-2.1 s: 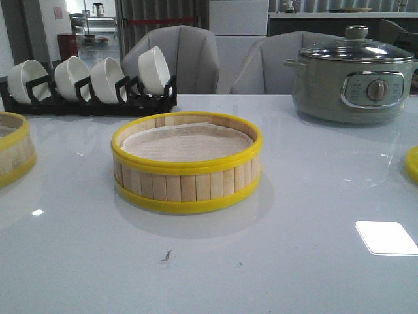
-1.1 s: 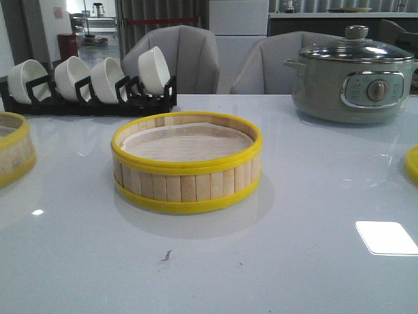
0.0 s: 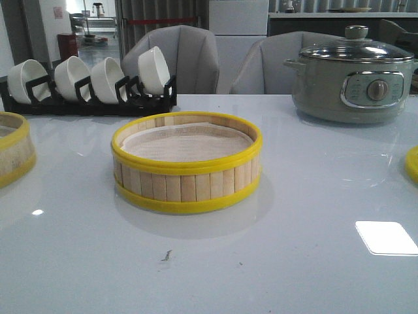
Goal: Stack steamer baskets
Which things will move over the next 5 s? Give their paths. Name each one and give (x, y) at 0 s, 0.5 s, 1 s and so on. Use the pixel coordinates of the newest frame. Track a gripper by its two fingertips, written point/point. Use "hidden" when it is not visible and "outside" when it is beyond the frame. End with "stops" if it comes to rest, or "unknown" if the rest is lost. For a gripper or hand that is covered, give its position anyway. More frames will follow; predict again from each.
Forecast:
robot's left gripper: outside outside outside outside outside outside outside outside outside outside (11, 132)/(45, 132)

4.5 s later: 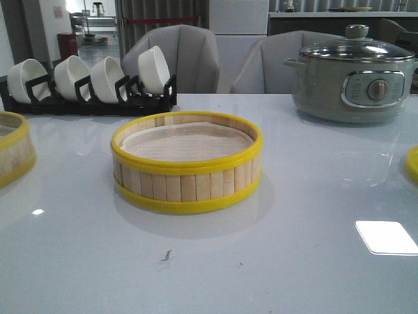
bamboo steamer basket with yellow rims: (12, 148) (12, 148) (12, 148) (12, 148) (13, 150) (40, 124) (84, 78) (181, 110) (189, 114) (187, 114) (186, 116)
robot's left gripper: outside (13, 135)/(46, 135) (28, 150)/(59, 153) (31, 165)/(61, 168) (41, 166)/(50, 167) (50, 134)/(58, 134) (148, 78)/(156, 78) (261, 124)/(270, 126) (252, 130)/(261, 133) (249, 133)/(258, 137) (247, 138)/(256, 141)

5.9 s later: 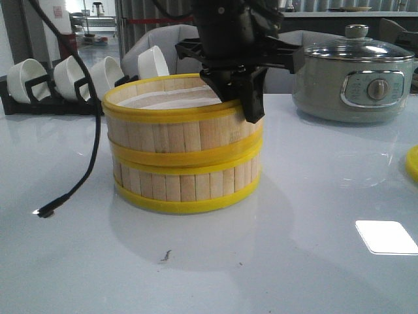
robot's left gripper: (254, 138)/(262, 140) (255, 137)/(264, 140) (256, 138)/(265, 140) (256, 133)/(276, 138) (255, 129)/(280, 135) (261, 67)/(282, 70) outside outside outside outside outside

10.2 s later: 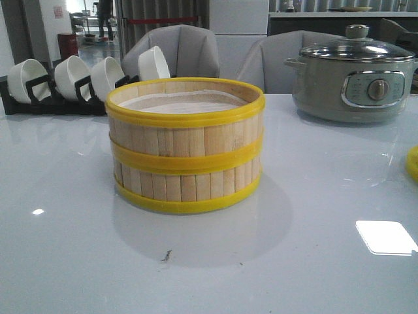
woven steamer lid with yellow rim: (413, 164) (413, 164) (412, 163) (391, 106) (303, 48) (202, 66) (188, 88) (189, 89) (188, 89) (187, 91) (185, 92)
robot's right gripper: outside outside outside outside outside (200, 31)/(215, 32) (198, 44)/(213, 44) (199, 46)/(213, 45) (197, 45)/(212, 45) (195, 46)/(210, 45) (189, 47)/(213, 47)

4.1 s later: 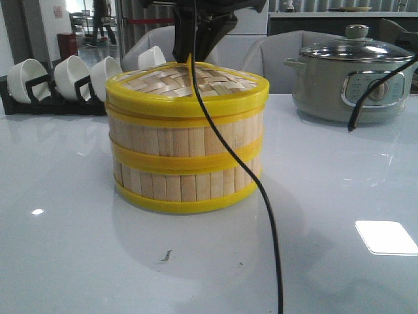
robot's right gripper: (197, 45)/(212, 45) (195, 46)/(210, 45) (188, 46)/(213, 45) outside outside outside stops

